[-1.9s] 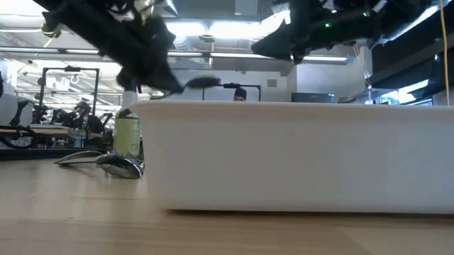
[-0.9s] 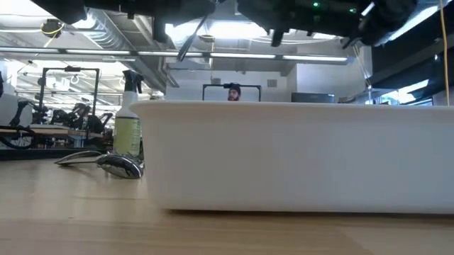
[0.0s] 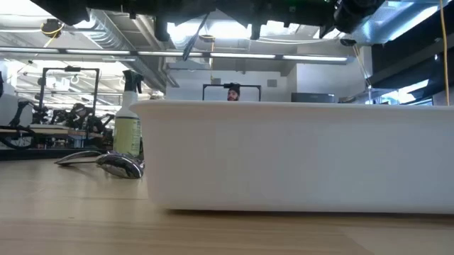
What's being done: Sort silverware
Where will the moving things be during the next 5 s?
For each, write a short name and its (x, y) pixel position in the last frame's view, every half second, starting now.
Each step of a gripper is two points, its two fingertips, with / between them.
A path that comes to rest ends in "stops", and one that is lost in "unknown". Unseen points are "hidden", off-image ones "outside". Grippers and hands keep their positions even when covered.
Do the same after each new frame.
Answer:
metal serving spoon: (205, 21) (205, 22) (205, 24) (205, 25) (210, 26) (217, 27) (221, 25) (232, 21) (252, 31) (267, 38) (274, 40)
robot's left gripper: (216, 6)/(216, 6) (216, 7)/(216, 7) (216, 8)/(216, 8) (216, 9)/(216, 9) (218, 13)/(219, 11) (217, 20)/(221, 11) (214, 36)/(219, 30) (212, 49)/(217, 44) (215, 51)/(218, 46) (215, 53)/(218, 48) (215, 57)/(218, 48)
robot's right gripper: outside/(215, 0) outside/(213, 4) (212, 1)/(212, 1) (212, 2)/(212, 2) (212, 2)/(212, 2) (212, 1)/(212, 1) (212, 1)/(212, 1) outside outside (263, 31)/(263, 31) (272, 29)/(272, 29)

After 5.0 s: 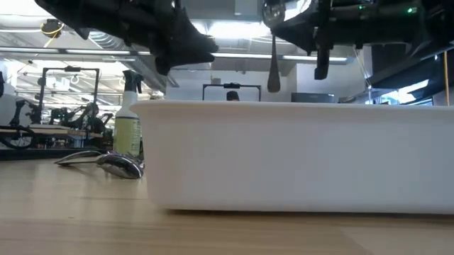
metal serving spoon: (274, 40) (275, 25) (271, 16) (267, 11) (266, 15) (263, 21) (261, 36) (259, 49) (260, 53) (261, 57) (260, 65)
robot's left gripper: (215, 57)/(218, 48) (246, 58)/(247, 44) (272, 89)/(275, 77) (291, 65)/(299, 55) (282, 62)/(289, 57) (279, 63)/(279, 63) (271, 68)/(271, 68) (268, 71)/(268, 71) (260, 75)/(260, 75) (254, 75)/(254, 75) (227, 73)/(227, 73)
robot's right gripper: (272, 29)/(272, 29) (272, 10)/(272, 10) outside outside outside outside (263, 19)/(263, 19) (261, 36)/(261, 36) (262, 41)/(262, 41) (268, 40)/(268, 40) (274, 41)/(274, 42)

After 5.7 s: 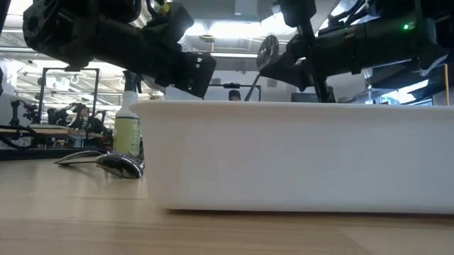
metal serving spoon: (258, 76) (263, 80) (267, 85) hidden hidden hidden hidden hidden hidden hidden hidden
metal serving spoon: (108, 165) (108, 165) (108, 165) (108, 165) (108, 165) (108, 165) (108, 165) (108, 165) (108, 165) (110, 165) (132, 142)
robot's left gripper: (207, 80)/(207, 80) (212, 89)/(212, 89) (213, 90)/(213, 90) (213, 89)/(213, 89) (211, 90)/(211, 90) (174, 109)/(174, 109) (168, 134)/(168, 134) (121, 142)/(106, 141) (99, 159)/(80, 160) (106, 169)/(99, 171) (117, 146)/(117, 147)
robot's right gripper: (261, 73)/(261, 73) (264, 77)/(264, 77) (267, 82)/(268, 83) (265, 90)/(268, 93) (245, 84)/(247, 85) (220, 92)/(220, 93) (222, 100)/(222, 101) (226, 101)/(226, 102) (227, 102)/(227, 103) (226, 102)/(227, 103) (232, 105)/(232, 106)

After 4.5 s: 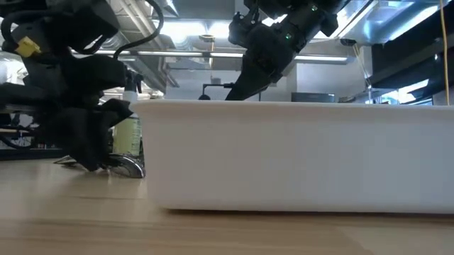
metal serving spoon: (110, 165) (132, 142) (161, 113) (184, 89) hidden hidden hidden hidden hidden hidden hidden
white plastic bin: (299, 157) (299, 157) (299, 157) (299, 157) (299, 157) (299, 157) (299, 157) (298, 157) (290, 157) (278, 157) (279, 157)
robot's left gripper: (106, 169)/(99, 171) (117, 146)/(117, 147) (138, 112)/(138, 112) (195, 66)/(195, 66) (264, 96)/(264, 96) (271, 141)/(271, 141) (281, 147)/(281, 147) (284, 146)/(284, 146) (276, 156)/(279, 153) (277, 152)/(281, 150) (255, 106)/(259, 105)
robot's right gripper: (226, 102)/(227, 103) (232, 105)/(232, 106) (257, 79)/(257, 78) (291, 68)/(291, 67) (311, 51)/(312, 51) stops

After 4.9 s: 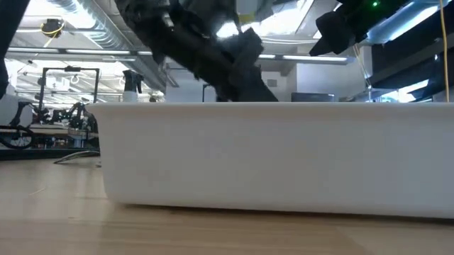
slotted metal serving spoon: (94, 157) (94, 157) (94, 157) (94, 157) (94, 157) (92, 157) (92, 148) (118, 107) (170, 74) (184, 64) (185, 61)
robot's left gripper: (275, 108)/(279, 107) (159, 111)/(161, 114) (125, 145)/(128, 147) (111, 152)/(114, 154) (106, 153)/(109, 155) (97, 164)/(98, 165) (96, 156)/(96, 156) (120, 103)/(120, 103) (176, 75)/(176, 75) (191, 67)/(191, 67) (195, 59)/(195, 59)
robot's right gripper: (310, 54)/(311, 54) (309, 55)/(310, 55) (308, 54)/(309, 54) (308, 55)/(308, 55) (308, 55)/(308, 55) (308, 55)/(308, 55) (307, 55)/(308, 54) (280, 24)/(281, 24) (228, 35)/(228, 34) (221, 7)/(220, 6) (217, 56)/(209, 47)

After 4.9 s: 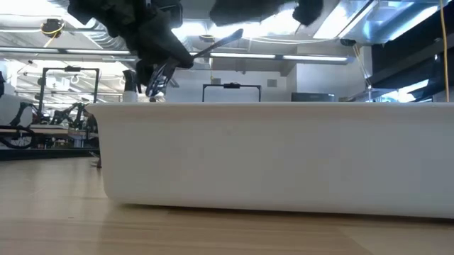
slotted metal serving spoon: (187, 61) (178, 62) (172, 70) (174, 75) (176, 80) (178, 84) (176, 84) (176, 85) (178, 87) (181, 90) hidden
robot's left gripper: (193, 62)/(193, 62) (183, 68)/(183, 68) (179, 71)/(179, 71) (178, 87)/(178, 87) (177, 94)/(177, 94) (176, 91)/(176, 91) (175, 90)/(175, 90) (175, 89)/(175, 89) (174, 91)/(174, 89) (177, 96)/(175, 85) (187, 97)/(187, 87)
robot's right gripper: (216, 37)/(211, 31) (209, 47)/(202, 35) (207, 59)/(203, 52) (209, 71)/(208, 70) (196, 68)/(192, 63) (196, 73)/(192, 69) (191, 85)/(188, 80) (189, 83)/(188, 82) (190, 83)/(190, 83) (195, 87)/(195, 87) (211, 98)/(211, 98)

